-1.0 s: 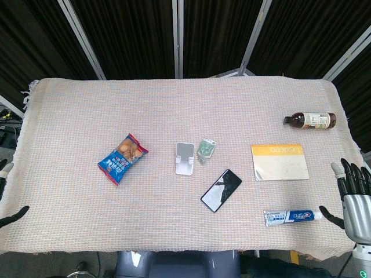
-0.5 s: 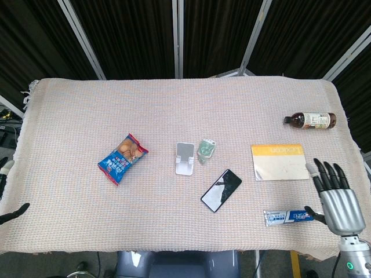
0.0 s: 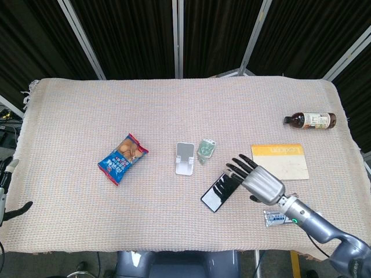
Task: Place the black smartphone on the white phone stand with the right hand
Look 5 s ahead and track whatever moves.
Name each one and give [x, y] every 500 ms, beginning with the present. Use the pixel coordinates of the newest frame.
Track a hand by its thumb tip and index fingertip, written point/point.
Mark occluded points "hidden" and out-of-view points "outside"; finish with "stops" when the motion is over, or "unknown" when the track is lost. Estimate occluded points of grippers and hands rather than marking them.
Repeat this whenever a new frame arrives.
black smartphone: [221, 191] [221, 191] [221, 191] [224, 189] [220, 177] [200, 155] [180, 142] [184, 142] stops
left robot hand: [32, 202]/[18, 160] [31, 200]/[17, 158] [30, 199]/[17, 157] [32, 199]/[18, 158] [31, 199]/[17, 157] [26, 198]/[10, 156] [20, 196]/[2, 157] [19, 196]/[1, 158] [20, 196]/[3, 155] stops
right robot hand: [251, 197]/[225, 171] [237, 197]/[212, 184] [230, 197]/[208, 189] [229, 195]/[210, 188] [226, 185]/[205, 177] [207, 161]/[184, 155] [192, 141]/[166, 139] [195, 141]/[172, 139] [197, 145]/[173, 142] [196, 147]/[169, 144] [200, 147]/[172, 142]

